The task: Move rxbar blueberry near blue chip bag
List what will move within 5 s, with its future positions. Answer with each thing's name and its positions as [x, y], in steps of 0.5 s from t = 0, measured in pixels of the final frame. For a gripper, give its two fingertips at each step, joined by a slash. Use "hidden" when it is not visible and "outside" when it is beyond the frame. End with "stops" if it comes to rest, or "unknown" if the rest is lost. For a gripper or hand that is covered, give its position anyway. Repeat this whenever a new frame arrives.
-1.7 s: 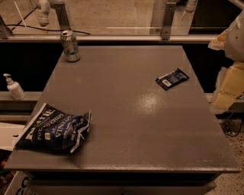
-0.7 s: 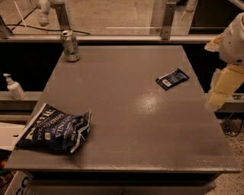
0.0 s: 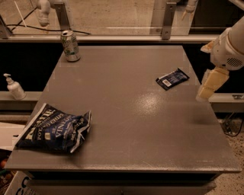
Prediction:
small dark blue rxbar: [172, 79] [172, 79] [172, 79] [172, 79] [172, 79] [172, 78] [172, 78] [173, 76] [173, 75] [170, 75] [167, 74]
robot gripper with yellow fingers: [200, 99]/[202, 50] [194, 93]/[202, 50] [188, 87]/[203, 50] [182, 89]/[200, 55] [177, 92]/[195, 61] [172, 89]/[183, 68] [167, 85]/[170, 75] [168, 84]/[171, 74] [169, 82]/[172, 71] [167, 81]/[170, 71] [165, 81]/[168, 70]

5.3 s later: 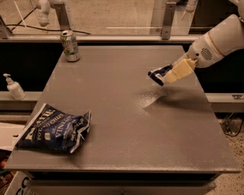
small dark blue rxbar: [165, 74] [160, 73] [149, 72] [129, 84] [120, 99] [114, 111] [109, 122] [104, 124] [100, 120] [99, 119] [102, 125]
robot gripper with yellow fingers: [164, 80]/[167, 70] [160, 80]/[162, 69] [148, 80]/[151, 68] [128, 94]/[132, 78] [121, 110]/[124, 89] [117, 123]/[119, 99] [112, 134]/[113, 108] [107, 136]/[107, 110] [102, 132]/[104, 106] [99, 133]/[104, 100] [101, 144]/[108, 90]

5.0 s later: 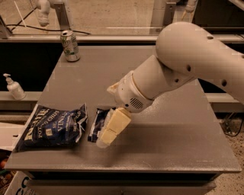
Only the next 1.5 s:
robot gripper with yellow fingers: [101, 144]/[108, 90] [104, 142]/[112, 90] [120, 133]/[126, 87] [132, 126]/[137, 85]

